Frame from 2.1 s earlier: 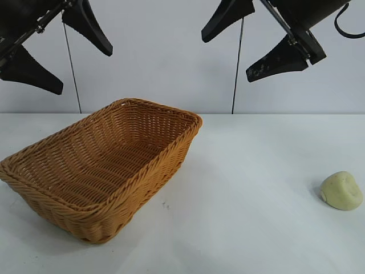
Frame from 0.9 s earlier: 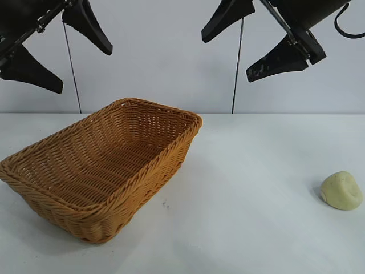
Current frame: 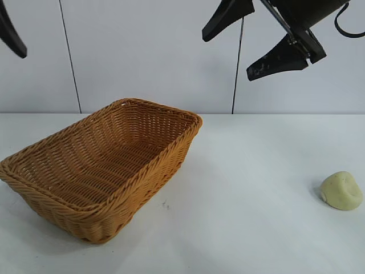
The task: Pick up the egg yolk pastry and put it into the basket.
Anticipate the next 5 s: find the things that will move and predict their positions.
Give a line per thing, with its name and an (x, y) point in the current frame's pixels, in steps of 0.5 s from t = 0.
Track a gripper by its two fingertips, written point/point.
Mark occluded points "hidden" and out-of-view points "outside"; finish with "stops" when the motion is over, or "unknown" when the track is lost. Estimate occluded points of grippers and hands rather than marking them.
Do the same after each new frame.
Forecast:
brown wicker basket: (102, 168) (102, 168) (102, 168) (102, 168) (102, 168) (106, 167) (139, 159) (140, 154) (147, 166) (155, 178) (156, 180)
left gripper: (24, 57)/(0, 94) (7, 81)/(0, 118) (14, 101)/(0, 141) (42, 145)/(1, 189) (60, 183)/(8, 226) (50, 198)/(31, 220) (60, 176)/(46, 179) (63, 153)/(47, 151) (73, 164)/(56, 161) (84, 175)/(65, 171) (90, 163)/(41, 166)

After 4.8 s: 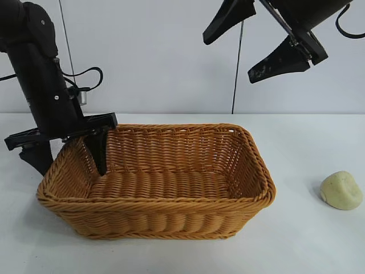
left gripper: (103, 175)/(48, 178) (64, 137)/(25, 140) (25, 99)/(2, 101) (1, 96)/(0, 99) outside outside outside outside outside outside outside
right gripper: (205, 43)/(250, 81) (205, 43)/(250, 81) (205, 43)/(250, 81) (205, 43)/(250, 81) (205, 43)/(250, 81) (205, 43)/(250, 81) (205, 43)/(250, 81) (213, 54)/(260, 85) (283, 77)/(338, 93) (317, 110)/(364, 119) (324, 141)/(362, 144)

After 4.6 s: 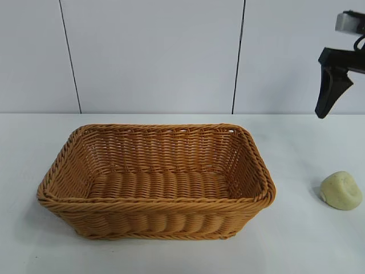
pale yellow egg yolk pastry: (341, 191) (342, 190) (342, 189) (345, 160) (340, 104) (253, 102) (191, 122) (167, 167) (164, 182) stops
right gripper: (320, 118)/(364, 126) (325, 146)/(362, 148) (331, 175)/(358, 171) (335, 165)/(359, 157) (330, 109)/(355, 101) (244, 108)/(267, 97) (183, 128)/(203, 117) (160, 173)/(177, 162) (146, 178)/(193, 164) (180, 101)/(225, 90) (261, 80)/(307, 76)

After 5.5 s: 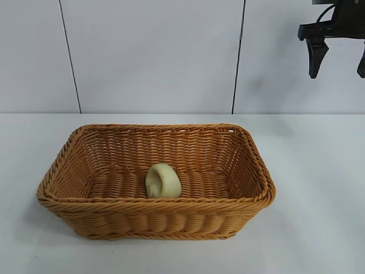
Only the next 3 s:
right gripper: (313, 78)/(362, 78) (327, 104)/(364, 105) outside outside outside outside outside

